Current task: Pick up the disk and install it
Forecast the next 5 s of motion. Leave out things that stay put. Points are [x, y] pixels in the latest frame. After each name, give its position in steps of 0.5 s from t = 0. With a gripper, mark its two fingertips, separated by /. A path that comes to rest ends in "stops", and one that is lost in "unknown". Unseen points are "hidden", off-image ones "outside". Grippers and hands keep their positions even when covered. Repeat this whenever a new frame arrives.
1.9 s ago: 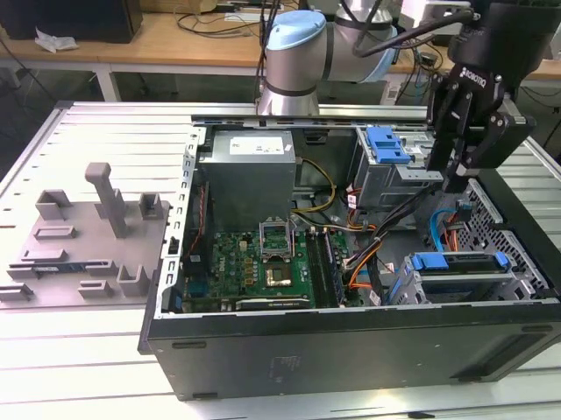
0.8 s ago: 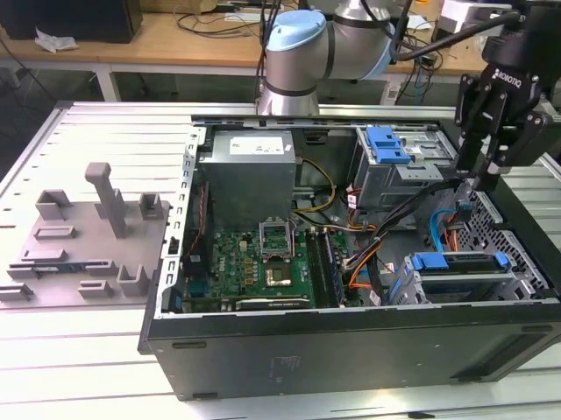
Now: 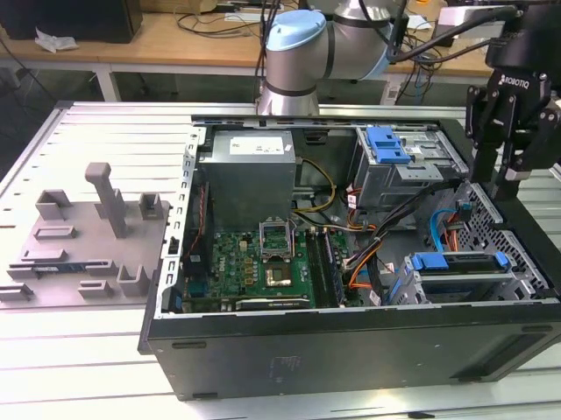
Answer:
gripper: [482, 180]/[504, 196] [484, 184]/[501, 196] [481, 187]/[494, 199] [470, 177]/[482, 186] [465, 184]/[477, 194] [463, 191]/[475, 201] [464, 196]/[476, 206] [465, 202]/[478, 211] [466, 202]/[475, 208] stops

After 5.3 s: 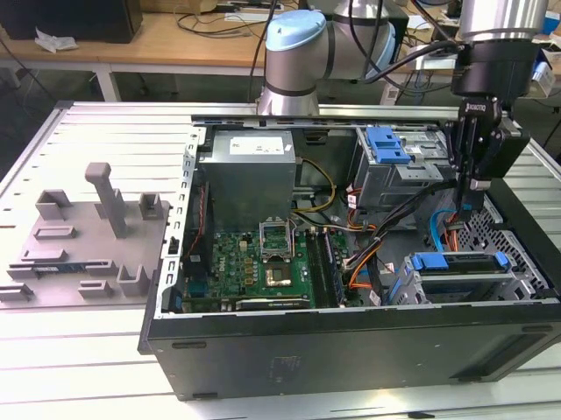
gripper: [467, 203]/[474, 207] [465, 201]/[472, 205] [464, 202]/[471, 206] [466, 204]/[469, 205] [471, 209]/[473, 210] [472, 209]/[475, 211] [470, 211]/[473, 213] [479, 227]/[482, 230] [472, 222]/[474, 225] stops

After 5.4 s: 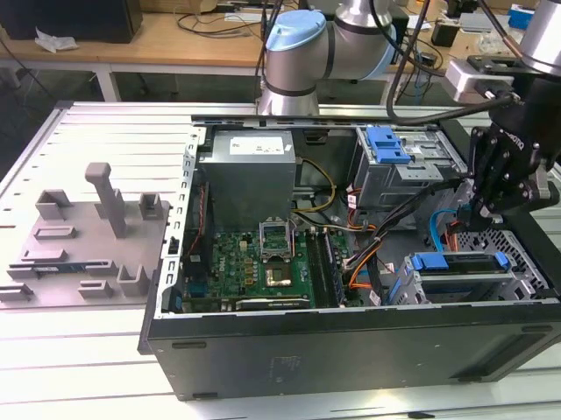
SATA power cable with red and orange wires: [453, 234] [454, 233] [456, 233] [457, 233] [459, 234] [460, 234] [463, 236] [467, 238] stops
gripper: [476, 221]/[478, 225] [476, 221]/[479, 225] [478, 223]/[480, 227] [480, 226]/[482, 230] [480, 226]/[482, 230] [484, 226]/[486, 231] [488, 233]/[491, 238] stops

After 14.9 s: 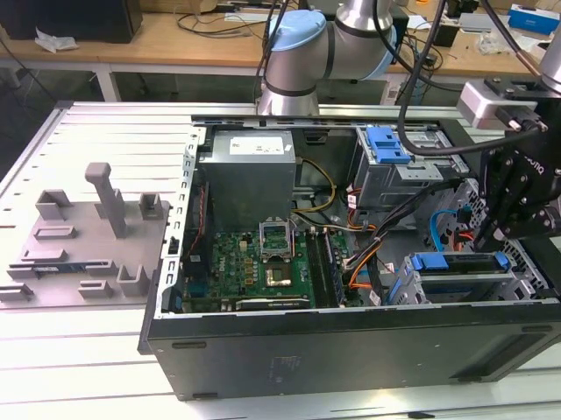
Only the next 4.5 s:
gripper: [488, 242]/[490, 246] [487, 242]/[490, 247] [486, 244]/[489, 248] [485, 245]/[488, 249] [484, 246]/[487, 250] [483, 248]/[485, 253] [481, 251]/[483, 255] [481, 242]/[489, 256] [492, 222]/[504, 240] [492, 221]/[504, 240]

